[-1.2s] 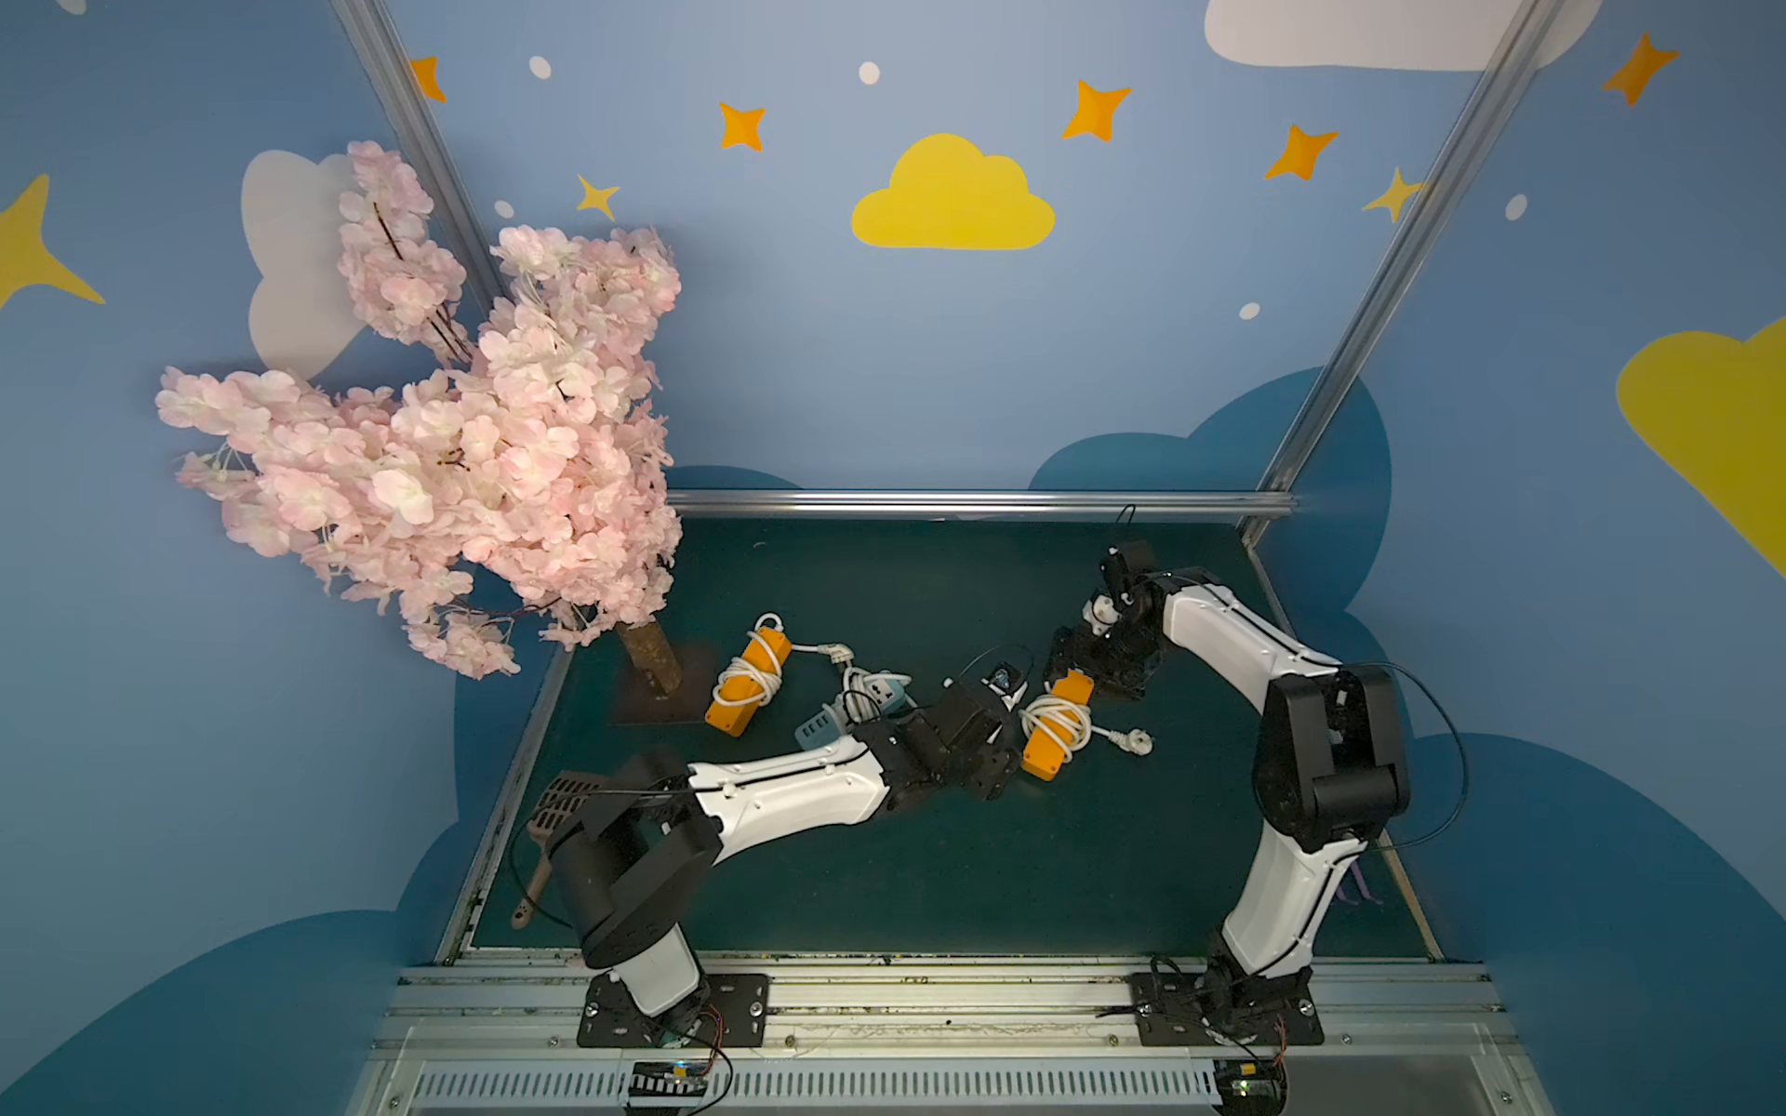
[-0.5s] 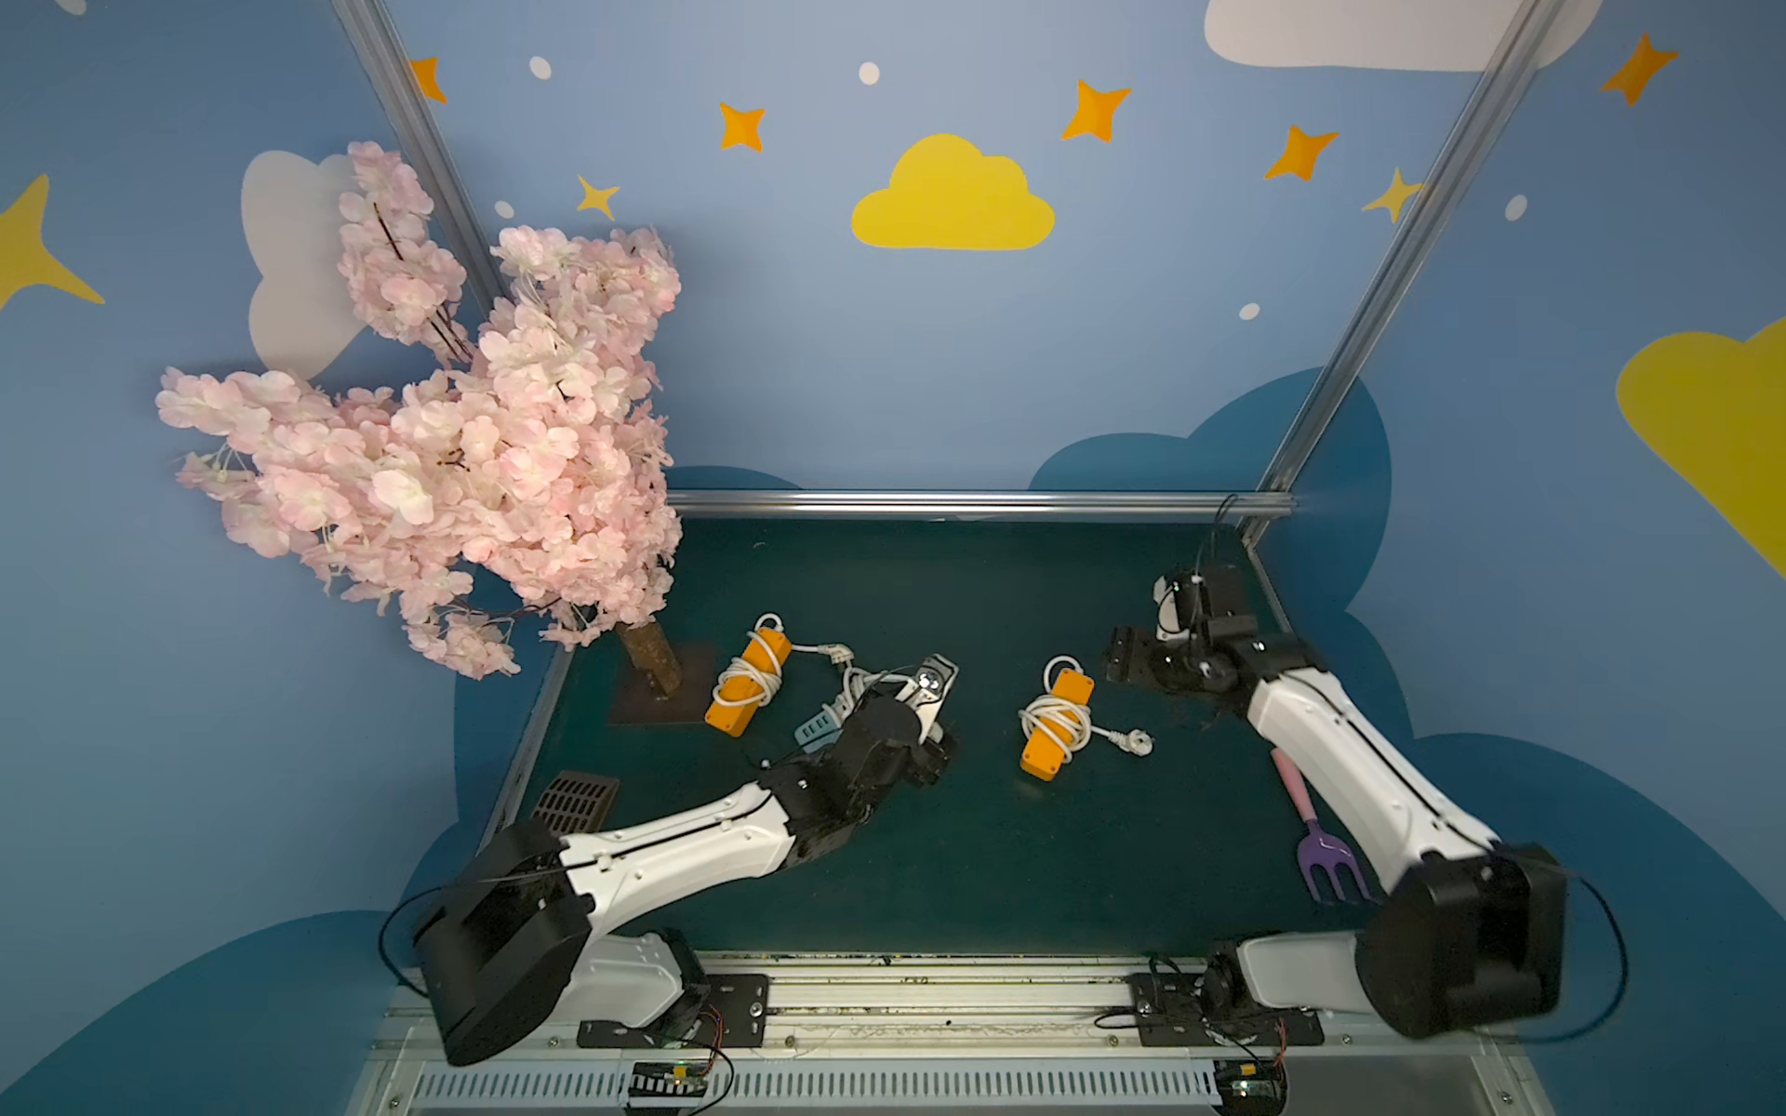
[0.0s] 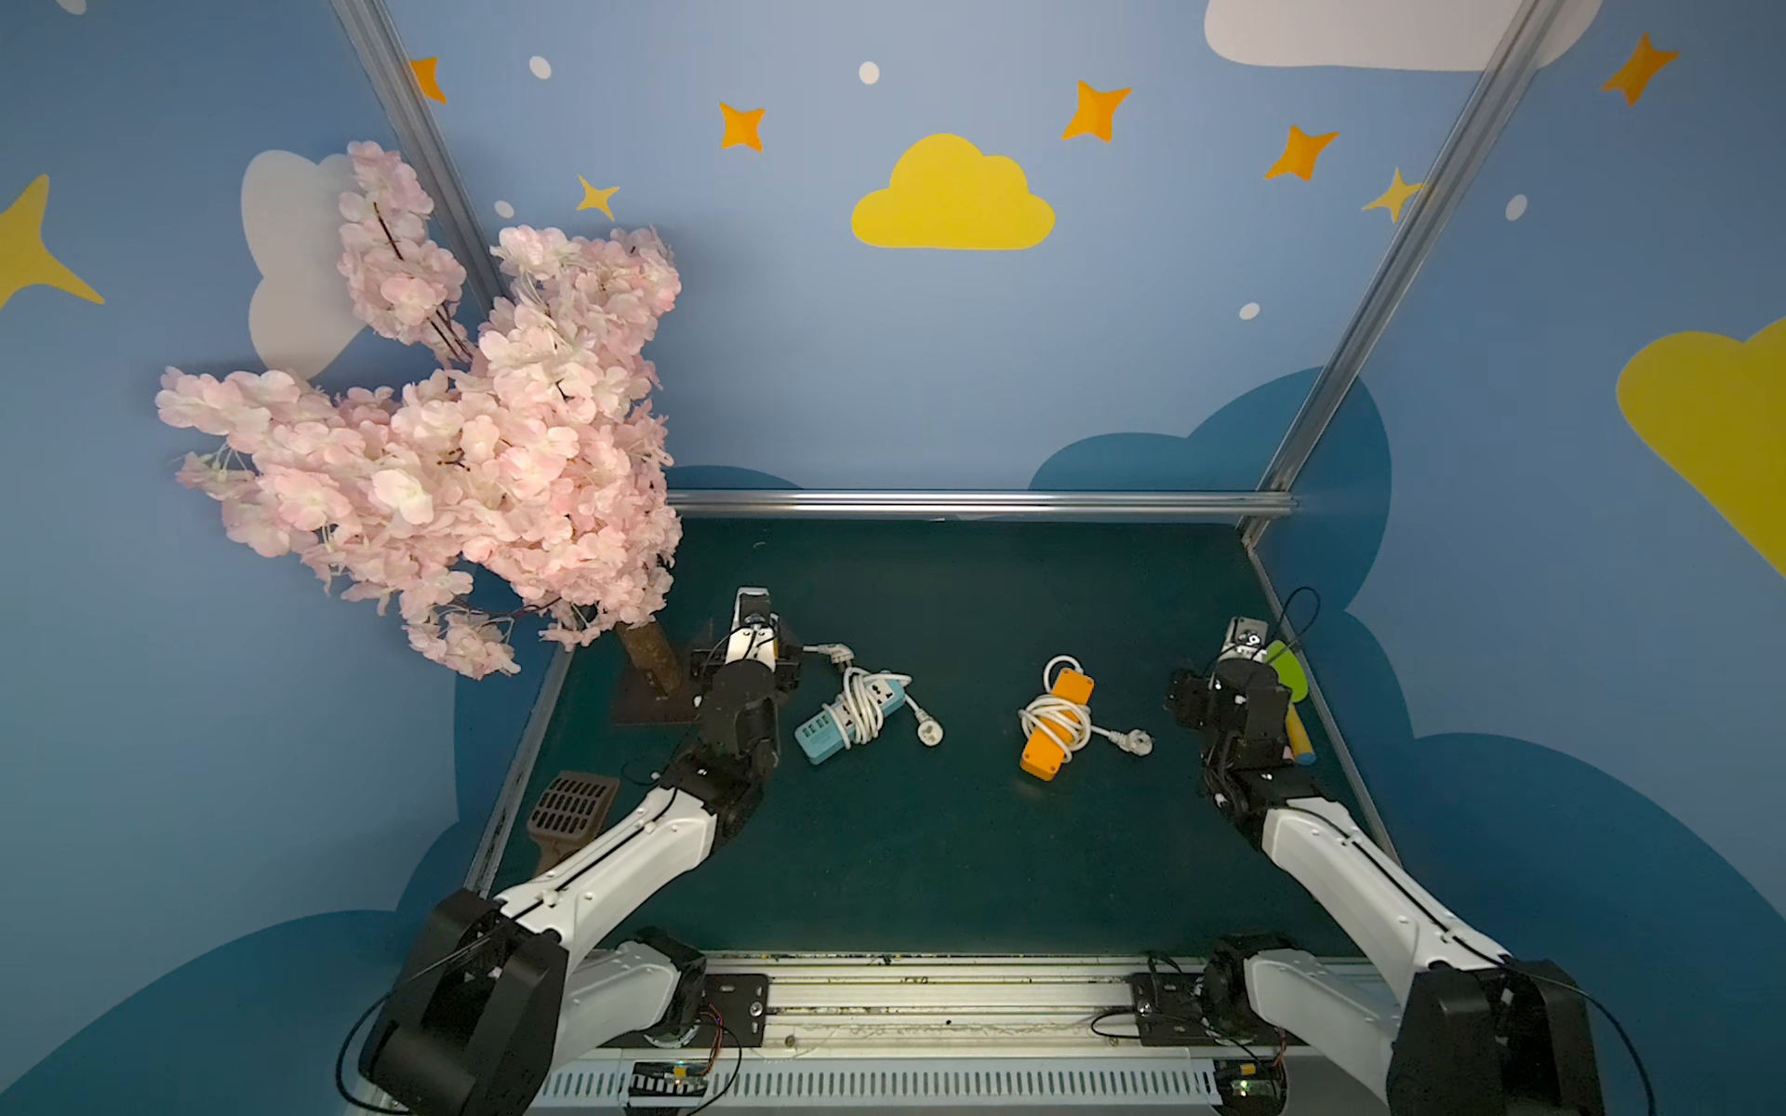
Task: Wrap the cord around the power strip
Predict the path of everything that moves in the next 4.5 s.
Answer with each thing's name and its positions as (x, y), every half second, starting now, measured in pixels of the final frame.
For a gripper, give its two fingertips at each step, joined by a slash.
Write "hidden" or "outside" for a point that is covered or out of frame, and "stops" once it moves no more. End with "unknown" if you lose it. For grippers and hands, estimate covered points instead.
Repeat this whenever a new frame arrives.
left gripper: (709, 678)/(790, 678) (668, 718)/(747, 715) stops
right gripper: (1172, 703)/(1250, 714) (1168, 724)/(1244, 733) (1149, 731)/(1224, 746) (1145, 714)/(1220, 730) stops

